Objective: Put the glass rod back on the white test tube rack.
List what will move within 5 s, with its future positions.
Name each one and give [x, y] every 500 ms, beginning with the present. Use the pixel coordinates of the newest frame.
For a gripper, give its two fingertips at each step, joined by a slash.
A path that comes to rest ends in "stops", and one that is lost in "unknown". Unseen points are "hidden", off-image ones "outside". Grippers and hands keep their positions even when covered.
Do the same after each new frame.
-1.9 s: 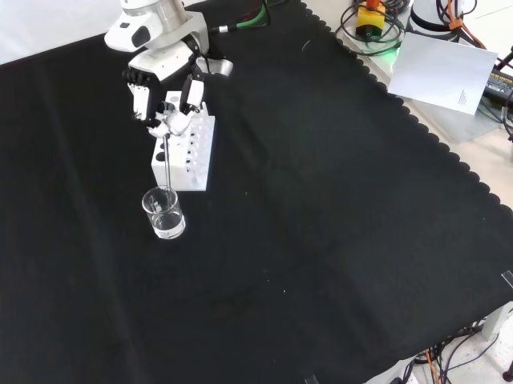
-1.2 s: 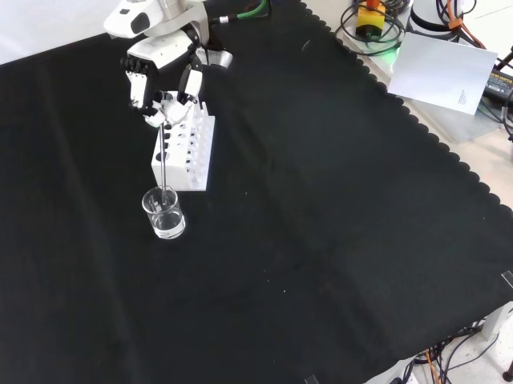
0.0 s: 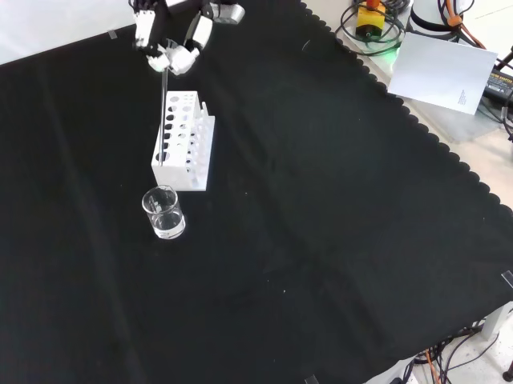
glass rod: [163, 110] [155, 91] [155, 74] [157, 60] [168, 58] [180, 56] [186, 64] [188, 75] [185, 79] [183, 82] [183, 84]
robot gripper: [161, 67]/[172, 68] [153, 48]/[164, 50] [154, 30]/[165, 33] [156, 16]/[168, 18] [168, 14]/[180, 17] [180, 12]/[192, 15] [186, 23]/[197, 25] [186, 36]/[197, 38] [182, 41]/[193, 43] [180, 43]/[191, 45] [179, 46]/[190, 48]

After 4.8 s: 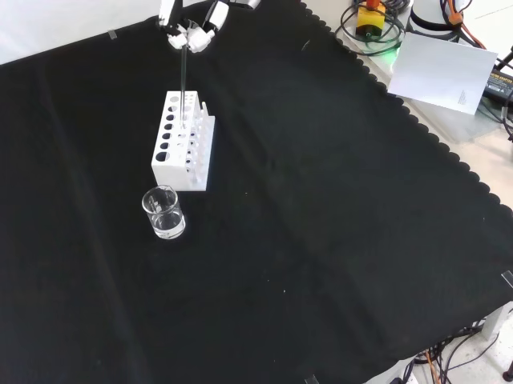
glass rod: [183, 83] [182, 86] [182, 89] [181, 93] [178, 99] [174, 105] [172, 110] [172, 113] stops
robot gripper: [180, 45]/[191, 46] [179, 48]/[190, 50] [178, 52]/[189, 53] [176, 56]/[187, 57] [169, 64]/[180, 64] [163, 72]/[174, 72] [158, 78]/[169, 78] [158, 81]/[169, 81] [160, 83]/[171, 83] [162, 85]/[172, 85] [158, 83]/[176, 83]

